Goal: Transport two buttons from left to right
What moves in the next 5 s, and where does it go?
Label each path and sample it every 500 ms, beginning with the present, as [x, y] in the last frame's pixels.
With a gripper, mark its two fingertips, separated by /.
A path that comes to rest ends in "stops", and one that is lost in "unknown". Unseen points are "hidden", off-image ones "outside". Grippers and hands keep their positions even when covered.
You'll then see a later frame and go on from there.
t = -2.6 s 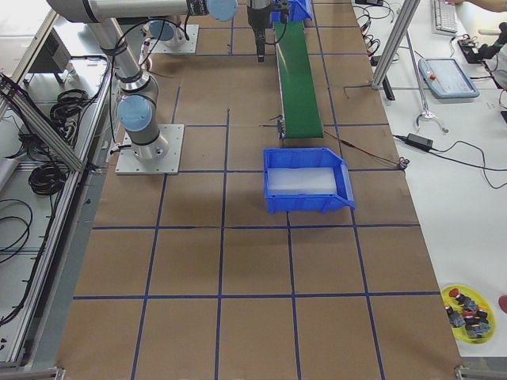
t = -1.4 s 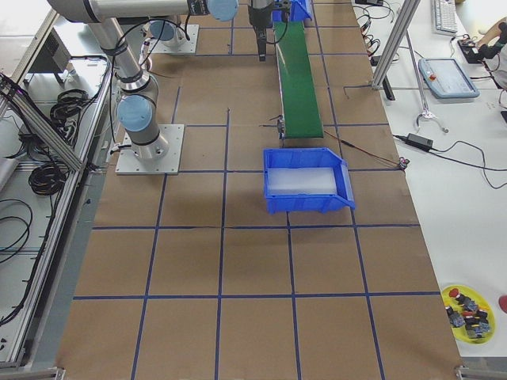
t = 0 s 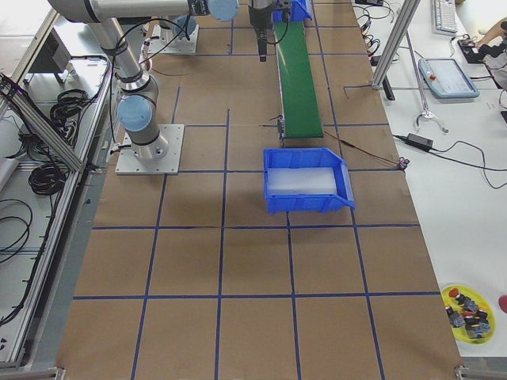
robot's left gripper: outside outside [268, 0]/[268, 8] [265, 5]/[266, 13] [265, 8]/[265, 14] [266, 8]/[266, 11] outside outside outside/[286, 2] [289, 18]/[290, 22] [288, 31]/[289, 35]

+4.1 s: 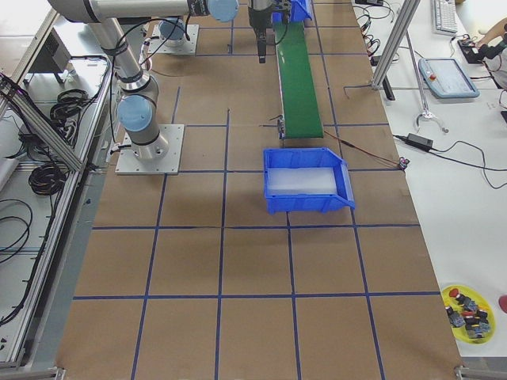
yellow-capped push button: hidden hidden [291, 31] [292, 34] [292, 37] [293, 40] [293, 42] [294, 44] [294, 47] [294, 50] [295, 52]
robot's left gripper: [286, 3]/[288, 7] [289, 23]/[291, 27] [288, 32]/[289, 36] [290, 30]/[293, 36] [291, 13]/[295, 22] outside/[292, 2] outside outside outside outside/[284, 2] [282, 2]/[283, 10]

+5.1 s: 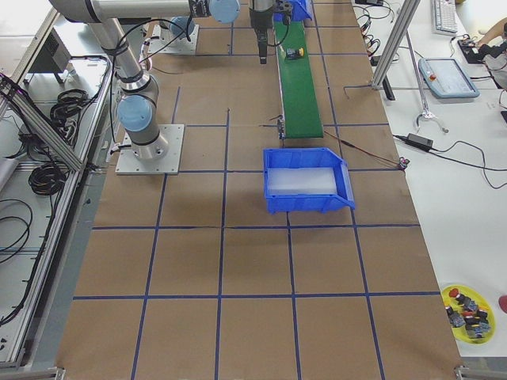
yellow-capped push button: [295, 53] [295, 56] [296, 59] [296, 61] [296, 64] [297, 67] [298, 70] [298, 74] [299, 77] [299, 81] [300, 84]
robot's left gripper: [282, 4]/[283, 11] [281, 7]/[283, 15] [283, 8]/[284, 12] [284, 1]/[285, 4] outside outside [291, 4]/[292, 8] [290, 14]/[291, 18] [290, 24]/[291, 28] [290, 25]/[291, 30] [294, 10]/[297, 20]
robot's right gripper: [263, 50]/[263, 64] [263, 50]/[263, 64] [263, 49]/[264, 64] [263, 49]/[264, 64] [263, 49]/[264, 64] [263, 49]/[264, 64] [263, 50]/[263, 65] [262, 51]/[263, 66] [262, 52]/[263, 67] [265, 56]/[266, 70] [275, 61]/[275, 75]

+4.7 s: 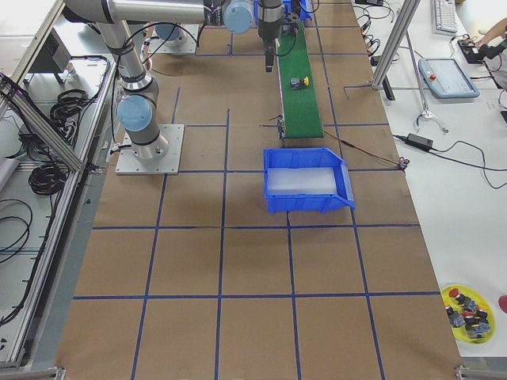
yellow-capped push button: [299, 82] [300, 86] [300, 89] [301, 93] [301, 96] [302, 100] [306, 107] [309, 114] [312, 121] [305, 148] [295, 169]
red-capped push button: [291, 31] hidden hidden hidden hidden hidden hidden hidden hidden [294, 57] [294, 59]
robot's left gripper: [292, 20]/[294, 28] [292, 2]/[294, 11] outside/[282, 1] outside/[274, 0] outside stops
robot's right gripper: [268, 57]/[268, 72] [281, 63]/[282, 78] [297, 72]/[299, 87] [304, 73]/[306, 89] [299, 83]/[301, 98] [298, 94]/[299, 108] [297, 100]/[298, 112] [303, 105]/[304, 111] [307, 113]/[308, 121] [298, 151]/[300, 160] [288, 169]/[290, 177]

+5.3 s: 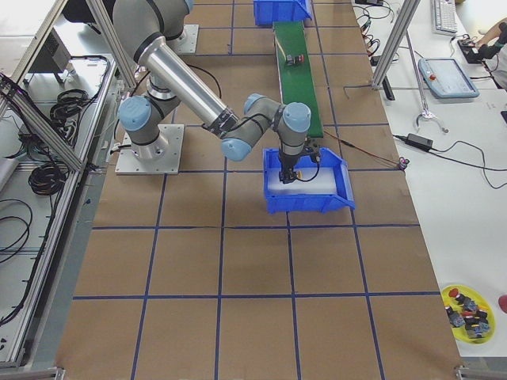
red-capped push button: [295, 60] [295, 63] [295, 65] hidden hidden hidden [298, 79] [298, 82] [299, 85] [299, 88] [300, 92]
robot's right gripper: [284, 174]/[286, 183] [283, 181]/[284, 189] [282, 174]/[286, 193] [288, 169]/[292, 188] [304, 138]/[309, 159] [299, 106]/[300, 127] [298, 80]/[298, 99] [302, 69]/[304, 86] [297, 77]/[299, 93] [296, 85]/[298, 101] [297, 90]/[299, 107]

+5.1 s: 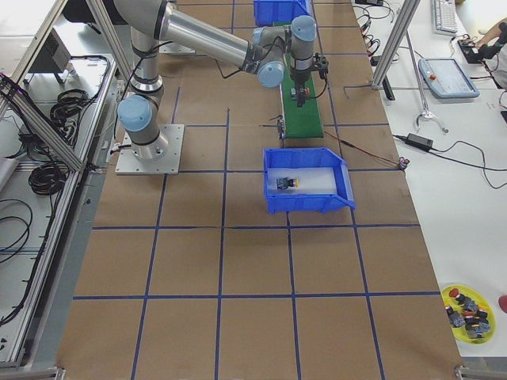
red-capped push button: [300, 93] [301, 96] [301, 100] [302, 103] [303, 105] [304, 108] [307, 108] [313, 107] [316, 132] [319, 158] [322, 182]
robot's right gripper: [297, 91]/[299, 107] [298, 92]/[300, 108] [298, 95]/[300, 111] [300, 97]/[302, 113] [300, 100]/[301, 116] [301, 105]/[303, 118] [307, 106]/[308, 112] [319, 104]/[321, 111] [331, 142]/[333, 150] [327, 170]/[329, 179] [324, 178]/[325, 187]

